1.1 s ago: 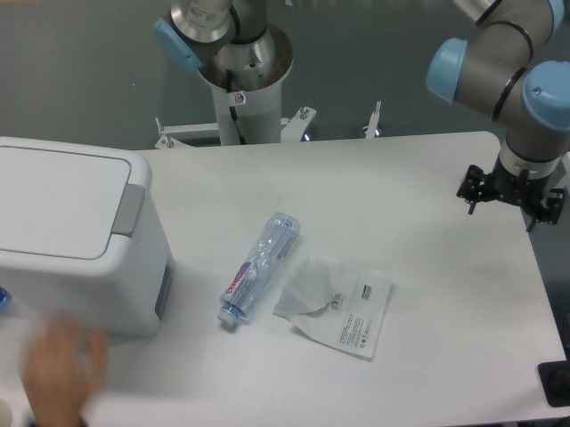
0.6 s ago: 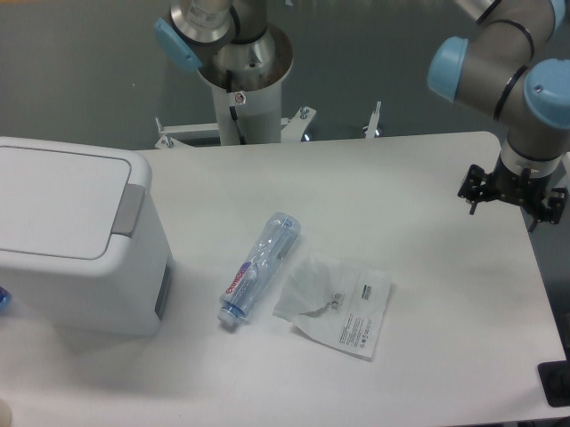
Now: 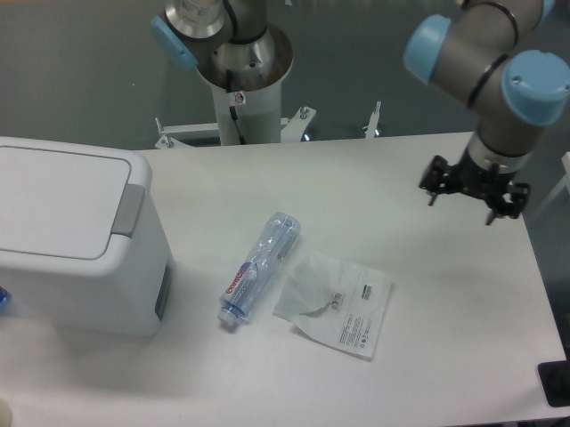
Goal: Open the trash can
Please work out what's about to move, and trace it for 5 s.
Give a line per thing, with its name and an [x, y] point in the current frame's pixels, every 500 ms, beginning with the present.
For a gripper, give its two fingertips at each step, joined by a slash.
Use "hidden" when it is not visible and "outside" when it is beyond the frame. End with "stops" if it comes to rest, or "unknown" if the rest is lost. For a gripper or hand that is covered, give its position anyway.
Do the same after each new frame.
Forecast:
gripper: [485, 220]/[432, 202] [408, 232]/[353, 221] [304, 232]/[245, 221] [201, 216]/[136, 196] [201, 222]/[136, 202] [204, 230]/[141, 211] [205, 234]/[143, 216] [206, 234]/[143, 216] [209, 235]/[148, 218] [263, 240]/[198, 227] [416, 250]/[355, 255]

